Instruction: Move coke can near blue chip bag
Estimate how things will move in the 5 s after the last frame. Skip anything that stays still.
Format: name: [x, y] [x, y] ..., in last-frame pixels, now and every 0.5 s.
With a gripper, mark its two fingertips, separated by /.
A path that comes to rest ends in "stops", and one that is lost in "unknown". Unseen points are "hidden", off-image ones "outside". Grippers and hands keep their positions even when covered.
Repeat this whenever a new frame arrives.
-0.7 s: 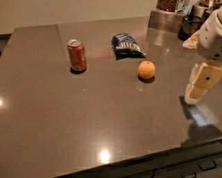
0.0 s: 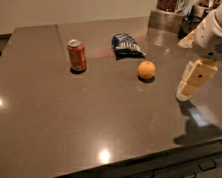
robot gripper with beige fingers: [181, 98]/[179, 44] [168, 94]/[171, 44] [154, 89]/[163, 45] [146, 85]/[159, 41] [137, 81]/[155, 38] [128, 76]/[148, 34] [115, 70]/[136, 31] [101, 66]/[123, 29] [86, 65]/[108, 30] [74, 64]/[96, 32] [67, 64]/[89, 35]

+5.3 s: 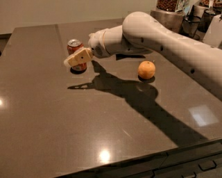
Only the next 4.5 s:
red coke can: [77, 56] [76, 56] [74, 56] [76, 50] [87, 46] [99, 44] [106, 45] [109, 47] [108, 49] [109, 50]
robot gripper with beige fingers: [66, 64]/[89, 35] [64, 61]/[85, 38] [64, 56]/[76, 43] [67, 48]/[79, 37] [78, 43]/[89, 33] [90, 41]/[102, 31] [97, 42]/[109, 33] [101, 44]/[113, 35] [99, 47]/[112, 36] [97, 50]/[116, 35]

